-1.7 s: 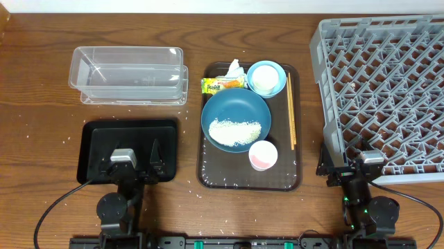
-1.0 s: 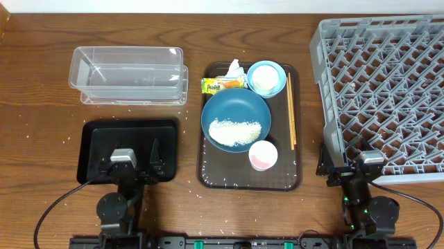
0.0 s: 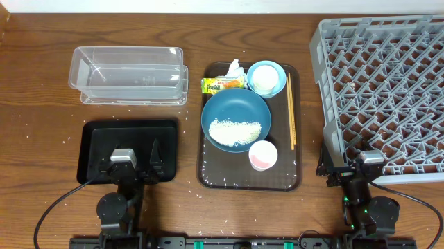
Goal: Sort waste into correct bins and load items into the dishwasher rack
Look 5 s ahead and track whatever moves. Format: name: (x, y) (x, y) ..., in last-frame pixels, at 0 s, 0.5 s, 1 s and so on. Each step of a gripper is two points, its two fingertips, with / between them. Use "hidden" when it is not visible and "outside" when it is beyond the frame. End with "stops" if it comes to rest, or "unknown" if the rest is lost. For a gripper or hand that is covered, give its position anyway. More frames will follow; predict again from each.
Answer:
right gripper: (323, 143)/(364, 140) (323, 143)/(364, 140) (323, 143)/(364, 140) (325, 143)/(365, 135) (325, 137)/(364, 122) (310, 103)/(349, 89) (291, 106)/(309, 79) (285, 112)/(289, 77) (284, 109)/(288, 74) (279, 105)/(283, 72) (273, 102)/(276, 71)

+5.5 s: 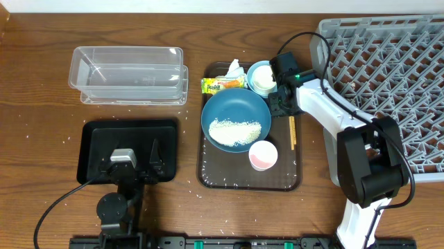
white cup: (265, 78) (273, 79) (272, 79) (263, 77) (264, 77) hidden (265, 78) (314, 75) (374, 71) (435, 67) (439, 91)
right gripper: (273, 101)/(276, 71) (274, 98)/(277, 72) (274, 98)/(277, 72) (272, 98)/(276, 68) (258, 91)/(266, 64) (250, 94)/(268, 70) (251, 92)/(269, 74) outside outside outside outside

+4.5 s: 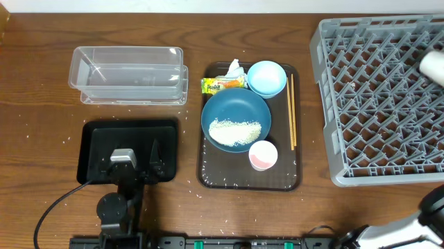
white cup: (435, 67) (439, 91) (441, 104) (440, 111) (439, 113) (440, 113) (440, 113) (441, 113) (442, 113) (441, 115) (440, 117)

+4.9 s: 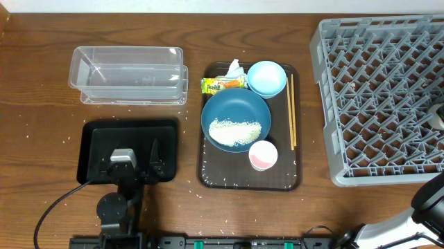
pink cup: (263, 156) (263, 156) (263, 156) (263, 156) (263, 156) (263, 156) (263, 156) (263, 156) (263, 156) (271, 149) (290, 131)
right gripper: outside outside outside outside outside (378, 75)/(375, 55) (285, 118)/(284, 97) (245, 150)/(265, 133) (243, 162)/(267, 143) (253, 154)/(276, 137) (274, 137)/(295, 120)

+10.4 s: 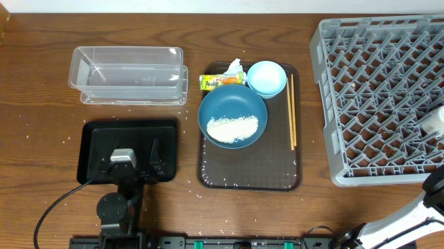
right gripper: outside outside outside outside outside outside (333, 69)/(343, 57) (282, 93)/(304, 90) (277, 103)/(300, 101) (279, 106)/(300, 103) (282, 108)/(297, 106)

